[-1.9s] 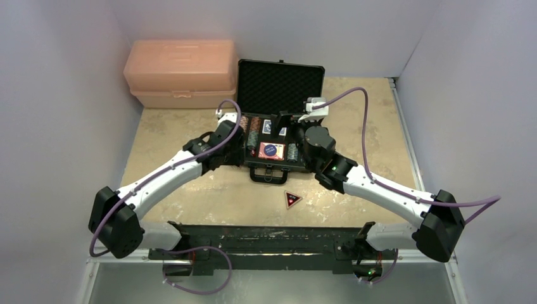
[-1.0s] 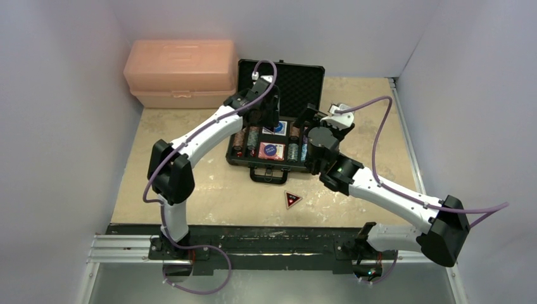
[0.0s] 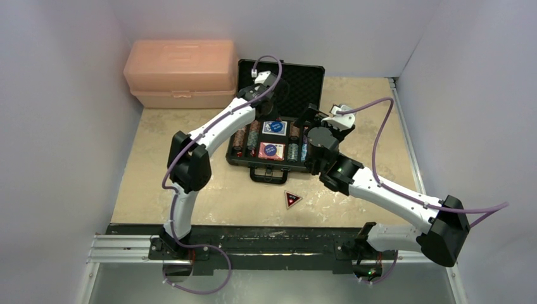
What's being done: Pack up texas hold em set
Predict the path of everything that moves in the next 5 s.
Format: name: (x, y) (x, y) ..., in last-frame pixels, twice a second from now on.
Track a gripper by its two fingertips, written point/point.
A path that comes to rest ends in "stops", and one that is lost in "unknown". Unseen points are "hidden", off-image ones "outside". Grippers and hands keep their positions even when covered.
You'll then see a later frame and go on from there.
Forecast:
robot's left gripper: (268, 118)/(270, 117) (264, 115)/(282, 113) (264, 113)/(282, 113) (265, 117)/(283, 117) (265, 120)/(282, 120) (266, 120)/(282, 120) (267, 119)/(282, 119) (267, 120)/(282, 120) (266, 121)/(281, 121) (266, 124)/(282, 124) (268, 129)/(283, 129)
robot's right gripper: (307, 107)/(332, 119) (305, 107)/(330, 119) (302, 107)/(327, 117) (300, 107)/(325, 117) (298, 107)/(324, 116) (297, 108)/(322, 116) stops

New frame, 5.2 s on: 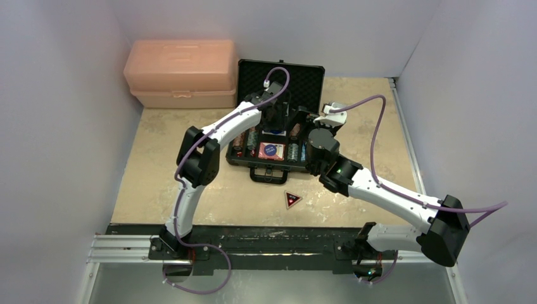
robot's left gripper: (268, 129)/(283, 129) (264, 129)/(286, 129) (259, 123)/(282, 124) (234, 131)/(259, 134) (213, 154)/(238, 157) (195, 163)/(222, 168) (194, 168)/(220, 175) stops
robot's right gripper: (293, 109)/(319, 117) (293, 110)/(318, 117) (293, 110)/(319, 117) (294, 112)/(320, 119) (289, 115)/(315, 121) (280, 117)/(306, 121) (278, 123)/(305, 125) (283, 144)/(308, 144) (284, 168)/(308, 167) (283, 184)/(306, 183) (282, 192)/(304, 190)

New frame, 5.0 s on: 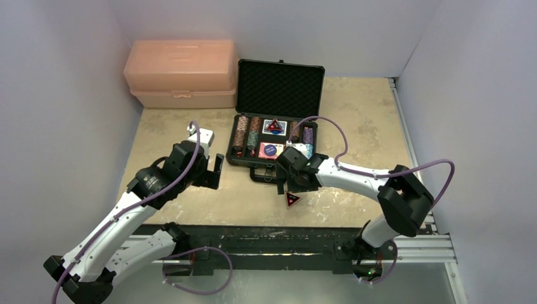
red-black triangular button: (292, 199) (292, 199) (292, 199) (292, 199) (292, 198) (291, 194) (290, 187) hidden hidden hidden (264, 151)
robot's right gripper: (282, 192)/(304, 190) (283, 195)/(303, 193) (284, 199)/(303, 197) (286, 199)/(302, 197) (286, 199)/(302, 197) (285, 194)/(300, 192) (282, 186)/(297, 183) (278, 173)/(293, 169) (268, 160)/(283, 156) (263, 154)/(278, 149) (259, 149)/(273, 144)

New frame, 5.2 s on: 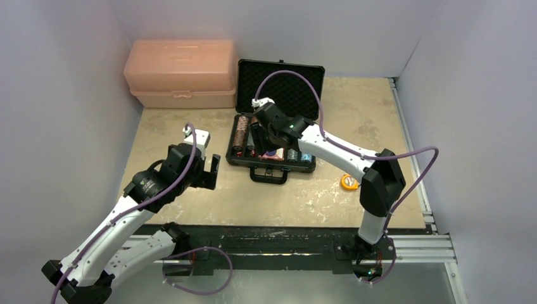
robot's right gripper: (258, 148)/(272, 143) (258, 151)/(272, 146) (264, 148)/(278, 144) (265, 148)/(279, 143) (266, 147)/(280, 143) (264, 148)/(282, 142) (264, 146)/(285, 139) (270, 120)/(294, 115) (308, 77)/(333, 81) (338, 42)/(359, 52) (339, 42)/(356, 51)

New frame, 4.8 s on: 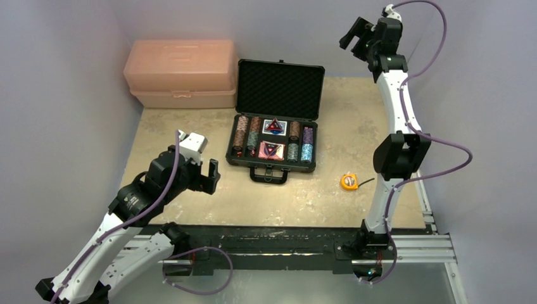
black poker case: (275, 118) (275, 118) (275, 118) (275, 118) (275, 118) (275, 119) (275, 120) (275, 122) (275, 125) (274, 134) (272, 142)
robot's right gripper: (342, 39)/(361, 50) (344, 49)/(356, 58) (333, 66)/(339, 72) (325, 75)/(329, 80) (316, 80)/(319, 85) (313, 80)/(315, 85) (311, 81)/(314, 86) (308, 82)/(311, 86) (300, 87)/(304, 90) (293, 91)/(297, 93) (291, 101)/(296, 102)

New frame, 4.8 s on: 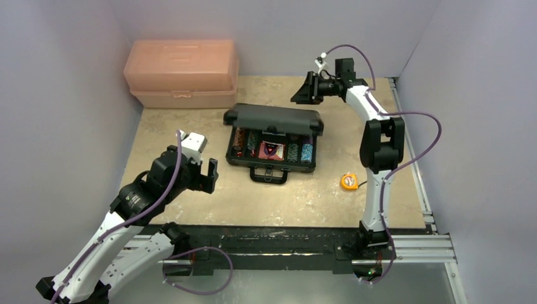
black poker case: (273, 141) (272, 143) (272, 143) (271, 145) (272, 146) (273, 150) (272, 152) (278, 148) (287, 143) stops
robot's left gripper: (193, 166)/(218, 175) (194, 166)/(218, 175) (194, 166)/(218, 175) (195, 168)/(220, 175) (218, 173)/(236, 175) (234, 170)/(238, 170) (237, 175)/(237, 175) (242, 163)/(242, 163) (252, 142)/(254, 142) (246, 136)/(254, 138) (243, 158)/(249, 158)
robot's right gripper: (291, 100)/(296, 102) (288, 98)/(296, 99) (293, 95)/(305, 98) (294, 113)/(306, 116) (290, 117)/(302, 119) (282, 124)/(294, 124) (282, 128)/(293, 128) (275, 147)/(286, 147) (280, 148)/(293, 148) (285, 130)/(300, 130) (277, 128)/(285, 128)

